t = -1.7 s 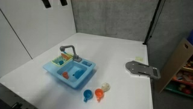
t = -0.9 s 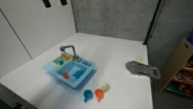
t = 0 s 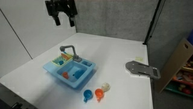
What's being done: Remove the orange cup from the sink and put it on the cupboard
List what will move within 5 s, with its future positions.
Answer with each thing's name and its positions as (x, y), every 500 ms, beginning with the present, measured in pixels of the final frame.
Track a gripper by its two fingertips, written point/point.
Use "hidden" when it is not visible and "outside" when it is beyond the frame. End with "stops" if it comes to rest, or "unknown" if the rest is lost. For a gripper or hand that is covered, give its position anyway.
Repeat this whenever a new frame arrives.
gripper: (72, 27)/(59, 26) (80, 39)/(68, 37) (86, 48)/(75, 44) (87, 49)/(77, 46) (86, 52)/(75, 49) (86, 60)/(75, 57) (84, 63)/(73, 61) (80, 65)/(69, 64) (80, 68)/(69, 68) (78, 70)/(67, 70) (77, 72)/(66, 73)

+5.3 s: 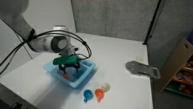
small orange cup: (65, 75) (65, 76) (66, 76) (69, 75) (72, 73) (74, 67) (74, 63) (78, 62) (85, 63) (92, 66) (94, 68)
gripper: (77, 73)/(66, 74) (77, 74)/(66, 75) (75, 75)/(68, 76) (73, 75)/(72, 75) (74, 72)/(74, 72) (77, 66)/(76, 66) (76, 62)/(75, 62) (80, 61)/(79, 61) (88, 62)/(87, 62) (95, 66)/(94, 66) (97, 68)/(97, 68)

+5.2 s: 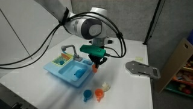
small orange cup: (95, 68) (96, 69) (101, 68) (102, 72) (102, 77) (101, 80) stops
gripper: (97, 68)/(97, 68) (98, 68)/(98, 68) (103, 68)/(103, 68) (105, 71)/(105, 71) (104, 77)/(104, 77) (104, 80)/(103, 80) (105, 81)/(103, 80) (110, 81)/(101, 77) (114, 77)/(103, 72) (112, 72)/(101, 68) (107, 72)/(95, 68)

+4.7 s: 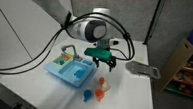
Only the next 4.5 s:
gripper: (110, 71)/(99, 67) (104, 73)/(91, 70) (99, 74)/(86, 70) (98, 74)/(85, 71) (92, 76)/(79, 72) (85, 71)/(71, 68) (76, 66)/(60, 63) (68, 57)/(51, 54) (60, 46)/(42, 44) (56, 38)/(37, 35)

